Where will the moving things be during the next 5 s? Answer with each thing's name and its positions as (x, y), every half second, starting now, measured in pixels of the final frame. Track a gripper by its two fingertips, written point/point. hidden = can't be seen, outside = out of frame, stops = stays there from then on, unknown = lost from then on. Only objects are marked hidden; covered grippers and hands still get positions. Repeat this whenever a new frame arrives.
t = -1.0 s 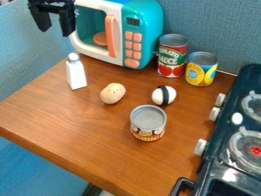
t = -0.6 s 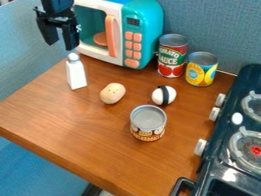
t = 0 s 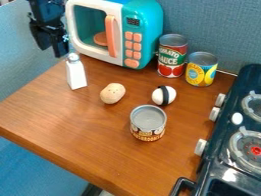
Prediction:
white salt shaker: (76, 72) (76, 72) (76, 72) (76, 72) (78, 71) (72, 58) (63, 68) (73, 92) (74, 107) (72, 113) (72, 113)
black robot gripper: (45, 49)/(60, 56) (53, 50)/(67, 57) (59, 56)/(72, 63) (61, 63)/(73, 69) (64, 63)/(75, 68) (56, 50)/(69, 54) (46, 62)/(61, 65) (55, 85)/(70, 89) (56, 99)/(71, 104) (54, 105)/(70, 110) (55, 97)/(72, 102)

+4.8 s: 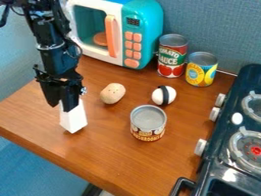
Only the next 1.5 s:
black robot gripper: (54, 105)/(70, 110) (56, 85)/(75, 91) (58, 64)/(81, 73) (60, 47)/(85, 58)

